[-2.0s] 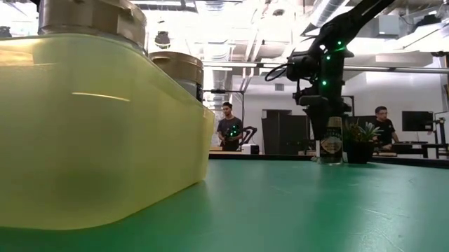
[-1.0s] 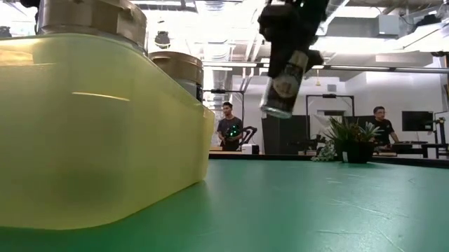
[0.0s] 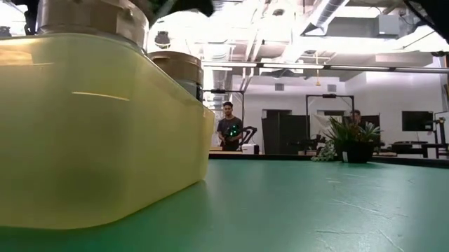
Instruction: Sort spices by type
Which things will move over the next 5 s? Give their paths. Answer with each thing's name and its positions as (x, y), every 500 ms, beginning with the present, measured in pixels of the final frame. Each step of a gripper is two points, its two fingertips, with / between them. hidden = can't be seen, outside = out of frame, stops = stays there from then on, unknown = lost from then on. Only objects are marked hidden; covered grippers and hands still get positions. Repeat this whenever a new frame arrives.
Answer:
dark-labeled spice jar: (123, 21) (163, 41) (176, 53) (178, 63) hidden hidden hidden hidden hidden hidden hidden
yellow plastic bin: (98, 133) (102, 130) (107, 129) (108, 129) (111, 129) (109, 129) (99, 129) (91, 132) (88, 134) stops
gold-lidded spice jar with white label: (91, 99) (93, 99) (99, 97) (101, 96) (103, 95) (100, 94) (85, 94) (72, 97) (68, 99) stops
gold-lidded spice jar with white label: (173, 118) (188, 113) (192, 113) (190, 112) (192, 110) (188, 109) (172, 111) (154, 114) (146, 115) stops
robot's left gripper: (84, 41)/(83, 19) (83, 43)/(82, 21) (80, 47)/(80, 27) (80, 48)/(79, 28) (74, 50)/(73, 29) (72, 49)/(71, 29) (73, 49)/(71, 28) (75, 44)/(73, 23) (103, 5)/outside (112, 8)/outside (105, 34)/(102, 23)
robot's right gripper: outside/(150, 20) (136, 25)/(161, 62) (155, 45)/(171, 75) (156, 63)/(165, 88) (145, 72)/(160, 105) (200, 36)/(212, 62) (258, 119)/(261, 130) (198, 122)/(221, 133) (209, 39)/(229, 61) (239, 41)/(258, 70) (271, 56)/(285, 81)

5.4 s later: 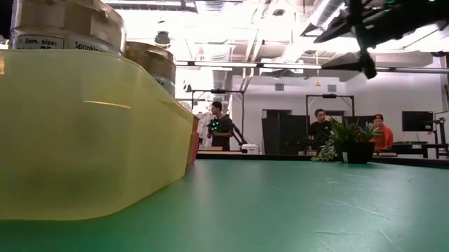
robot's left gripper: (105, 44)/(104, 36) (106, 45)/(106, 41) (108, 68)/(108, 66) (103, 90)/(104, 89) stops
robot's right gripper: (309, 44)/(319, 68) (341, 50)/(348, 72) (344, 63)/(348, 86) (341, 71)/(344, 94) (340, 76)/(346, 94) (340, 84)/(345, 87) stops

